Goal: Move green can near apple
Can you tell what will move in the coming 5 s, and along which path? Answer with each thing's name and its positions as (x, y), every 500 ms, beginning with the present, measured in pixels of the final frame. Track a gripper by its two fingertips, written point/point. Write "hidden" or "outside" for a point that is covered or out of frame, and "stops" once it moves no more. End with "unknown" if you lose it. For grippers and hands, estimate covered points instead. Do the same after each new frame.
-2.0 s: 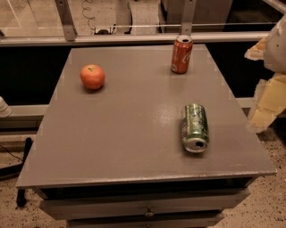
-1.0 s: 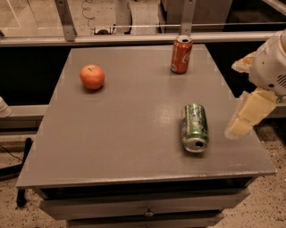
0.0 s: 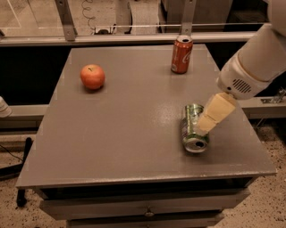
green can: (195, 128) (195, 128) (195, 128) (195, 128) (195, 128) (197, 128) (199, 128) (195, 124) (187, 116) (181, 100) (171, 89)
robot gripper: (198, 131)/(221, 83) (188, 127)/(224, 88) (178, 123)/(226, 93) (171, 121)/(229, 100) (168, 125)/(230, 110) (178, 131)/(219, 121) (184, 134)/(214, 125) (179, 130)/(209, 122) (172, 121)/(202, 114) (167, 104)/(196, 100) (158, 91)/(185, 91)

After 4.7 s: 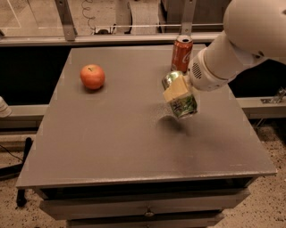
green can: (180, 95) (167, 86) (154, 77) (139, 70) (124, 69) (119, 73) (118, 76) (120, 77) (125, 80) (118, 80) (114, 80)
robot gripper: (166, 98)/(194, 95) (153, 87)/(180, 89) (141, 77)/(167, 82) (126, 68)/(150, 77) (110, 67)/(135, 76) (106, 71)/(130, 79) (105, 73)/(128, 81) (106, 74)/(130, 82) (110, 77)/(135, 85) (94, 69)/(139, 87) (90, 67)/(145, 88)

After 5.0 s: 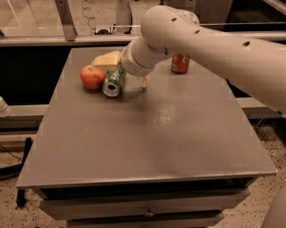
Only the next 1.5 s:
robot gripper: (90, 67)/(145, 88) (98, 60)/(153, 83) (116, 55)/(171, 81) (137, 59)/(188, 85)

